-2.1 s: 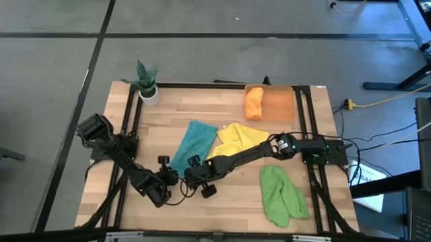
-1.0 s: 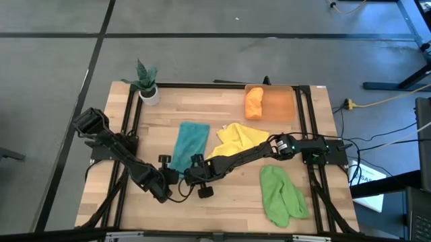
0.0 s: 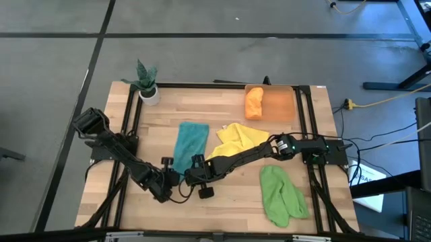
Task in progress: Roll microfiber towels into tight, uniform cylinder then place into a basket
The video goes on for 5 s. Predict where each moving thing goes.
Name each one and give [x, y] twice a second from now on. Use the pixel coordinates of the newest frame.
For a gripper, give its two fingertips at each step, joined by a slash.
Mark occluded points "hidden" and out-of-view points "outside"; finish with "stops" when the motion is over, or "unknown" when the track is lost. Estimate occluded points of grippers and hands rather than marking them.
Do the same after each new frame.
teal microfiber towel: [189, 150] [189, 150] [189, 150] [190, 149] [190, 149] [192, 147] [193, 145] [193, 143] [193, 140] stops
robot's left gripper: [175, 177]/[175, 181] [176, 178]/[175, 181] [178, 177]/[178, 181] [178, 176]/[178, 178] [175, 175]/[175, 175] [177, 172]/[177, 172] [180, 162]/[180, 162] [179, 155]/[179, 155] [180, 153]/[180, 153] [180, 150]/[180, 151] [180, 146]/[179, 148]
robot's right gripper: [196, 179]/[196, 178] [196, 179]/[195, 178] [195, 179]/[195, 178] [195, 179]/[195, 178] [194, 178]/[194, 178] [195, 177]/[195, 177] [199, 167]/[199, 166] [201, 158]/[201, 158] [202, 155]/[202, 155] [202, 155]/[201, 151] [201, 150]/[201, 144]

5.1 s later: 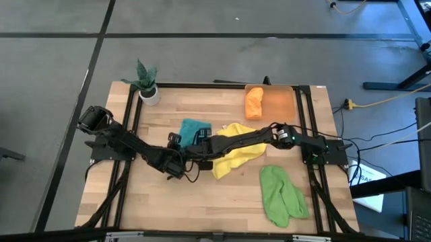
robot's left gripper: [179, 145]/[179, 148] [174, 143]/[173, 145] [165, 152]/[165, 155] [162, 155]/[162, 158] [162, 155]/[162, 158] [172, 156]/[172, 159] [176, 154]/[176, 157] [177, 151]/[177, 154] [176, 153]/[176, 153] [176, 158]/[176, 158] [175, 158]/[175, 158]
robot's right gripper: [201, 149]/[201, 143] [201, 152]/[200, 146] [197, 165]/[195, 160] [196, 164]/[194, 159] [196, 161]/[195, 157] [195, 160]/[195, 159] [196, 160]/[196, 160] [196, 161]/[196, 161] stops

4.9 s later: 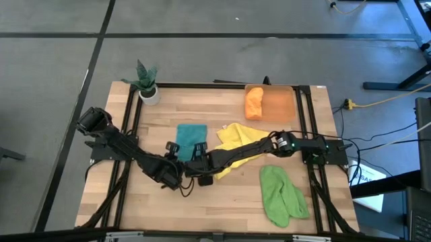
teal microfiber towel: [191, 144] [191, 143] [193, 139] [193, 138] [193, 138] [194, 137] stops
robot's right gripper: [199, 163]/[199, 163] [199, 161]/[199, 161] [201, 156]/[201, 155] [200, 155]/[200, 155] [200, 155]/[200, 155] [200, 155]/[200, 155] [200, 154]/[200, 154] [199, 155]/[199, 155] [200, 155]/[200, 155] [202, 162]/[202, 162] [203, 153]/[203, 152]

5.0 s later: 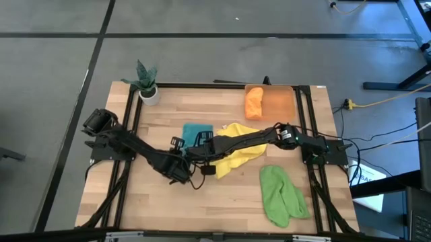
teal microfiber towel: [197, 138] [200, 132] [204, 130] stops
robot's left gripper: [180, 151]/[180, 151] [180, 140]/[180, 140] [184, 137]/[184, 137] [183, 135]/[183, 135] [167, 144]/[167, 144] [156, 155]/[156, 155] [153, 160]/[153, 160] stops
robot's right gripper: [203, 153]/[203, 152] [206, 142]/[206, 142] [211, 136]/[211, 136] [211, 133]/[211, 133] [211, 134]/[211, 134] [212, 134]/[212, 134] [209, 132]/[210, 131] [209, 134]/[210, 130] [208, 128]/[211, 122] [200, 140]/[202, 133] [199, 136]/[201, 129]

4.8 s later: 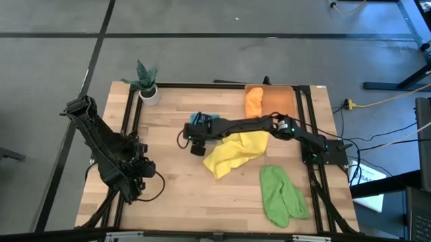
teal microfiber towel: [204, 128] [200, 132] [190, 142] [185, 149] stops
robot's left gripper: [152, 161]/[152, 161] [152, 161]/[152, 161] [152, 161]/[152, 161] [152, 162]/[152, 162] [153, 163]/[153, 163] [155, 162]/[155, 162] [156, 164]/[156, 164] [156, 164]/[156, 164] [164, 166]/[164, 166] [171, 168]/[171, 168] [172, 170]/[172, 171]
robot's right gripper: [195, 139]/[197, 132] [197, 138]/[199, 131] [186, 153]/[187, 146] [178, 160]/[178, 152] [186, 166]/[184, 158] [195, 164]/[192, 158] [195, 164]/[192, 157] [194, 161]/[194, 160] stops

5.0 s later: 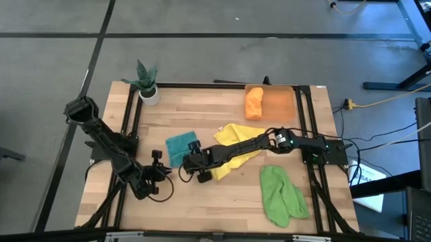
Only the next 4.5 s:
teal microfiber towel: [182, 149] [182, 149] [182, 149] [182, 149] [182, 149] [182, 149] [183, 150] [184, 157] [181, 165] [182, 166]
robot's left gripper: [172, 170]/[172, 171] [171, 170]/[171, 174] [168, 165]/[169, 169] [168, 165]/[169, 169] [171, 163]/[172, 167] [172, 163]/[173, 167] [172, 166]/[172, 166] [173, 176]/[173, 176] [172, 181]/[172, 182] [172, 182]/[172, 182]
robot's right gripper: [193, 162]/[193, 162] [193, 162]/[193, 162] [192, 162]/[192, 162] [192, 162]/[192, 162] [192, 162]/[192, 162] [192, 162]/[192, 162] [192, 163]/[192, 163] [194, 170]/[194, 169] [192, 176]/[192, 176] [193, 173]/[193, 173]

